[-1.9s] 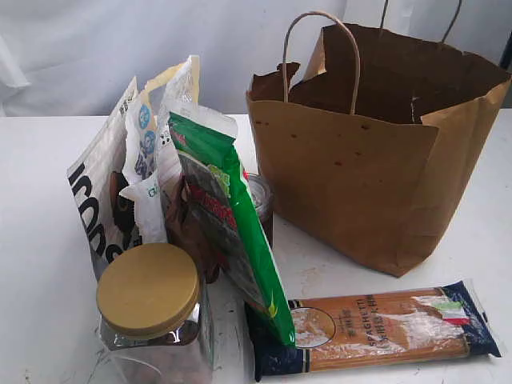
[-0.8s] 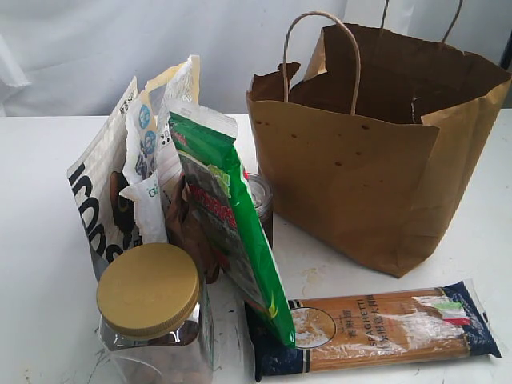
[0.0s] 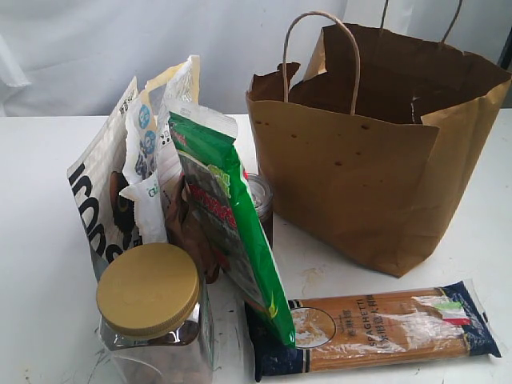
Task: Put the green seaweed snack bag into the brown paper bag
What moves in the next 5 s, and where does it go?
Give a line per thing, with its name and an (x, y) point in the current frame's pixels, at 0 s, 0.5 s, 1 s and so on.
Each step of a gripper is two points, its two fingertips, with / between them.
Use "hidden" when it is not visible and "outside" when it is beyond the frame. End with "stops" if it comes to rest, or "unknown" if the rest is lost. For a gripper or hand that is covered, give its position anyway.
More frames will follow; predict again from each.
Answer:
green seaweed snack bag: (230, 221) (230, 221) (230, 221) (230, 221) (230, 221) (230, 221) (230, 221) (234, 208) (262, 159) (363, 140) (491, 76)
robot's right gripper: outside outside (420, 175)/(420, 175) (323, 234)/(331, 228) (265, 222)/(327, 181) (220, 208)/(284, 172) (187, 205)/(247, 173) (219, 185)/(225, 182) (216, 148)/(223, 144) (365, 64)/(373, 60) outside

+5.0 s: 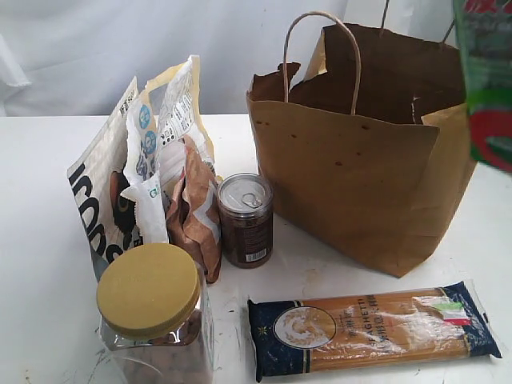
green seaweed snack bag: (491, 76) (469, 38) (434, 18) (382, 29) (371, 44) (364, 69) (371, 81) (364, 134) (351, 181) stops
robot's right gripper: outside outside outside outside outside outside (379, 26)/(385, 23) (368, 29)/(395, 19) outside outside (445, 105)/(445, 105)

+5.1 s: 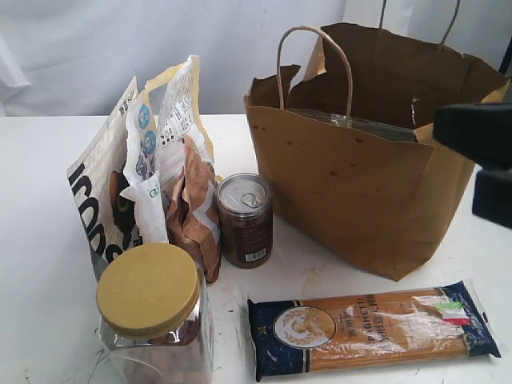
robot's right gripper: (442, 121)/(442, 121) (450, 158)/(450, 158) (469, 153)/(469, 153) outside outside outside outside outside stops

